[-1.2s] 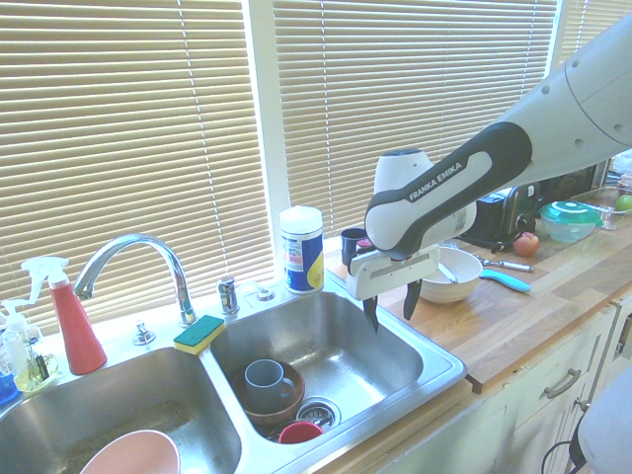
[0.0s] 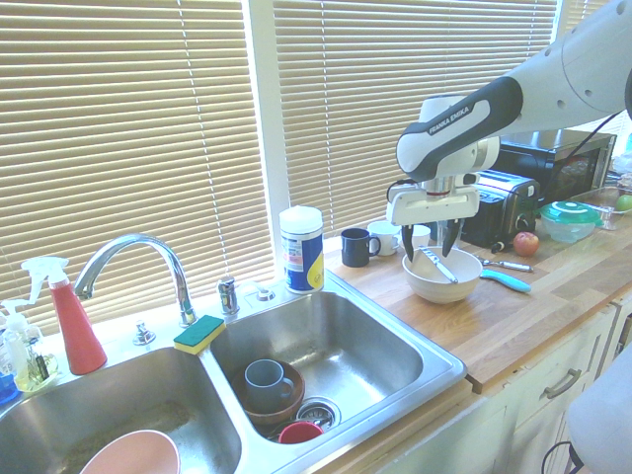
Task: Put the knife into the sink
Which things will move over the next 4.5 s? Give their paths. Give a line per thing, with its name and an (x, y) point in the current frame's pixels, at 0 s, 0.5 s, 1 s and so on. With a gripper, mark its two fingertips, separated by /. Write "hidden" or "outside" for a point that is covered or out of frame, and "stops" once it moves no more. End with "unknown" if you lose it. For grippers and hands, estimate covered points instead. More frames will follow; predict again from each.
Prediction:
silver table knife: (438, 265) (438, 265) (438, 265) (441, 265) (435, 257) (399, 253) (345, 309) (330, 364) (321, 388) (321, 396)
robot gripper: (411, 262)/(444, 257) (424, 268)/(450, 264) (437, 275)/(456, 272) (444, 276)/(453, 273) (438, 268)/(447, 265) (401, 265)/(410, 262) (346, 320)/(355, 316) (331, 375)/(340, 371) (322, 397)/(330, 394) (322, 405)/(329, 401)

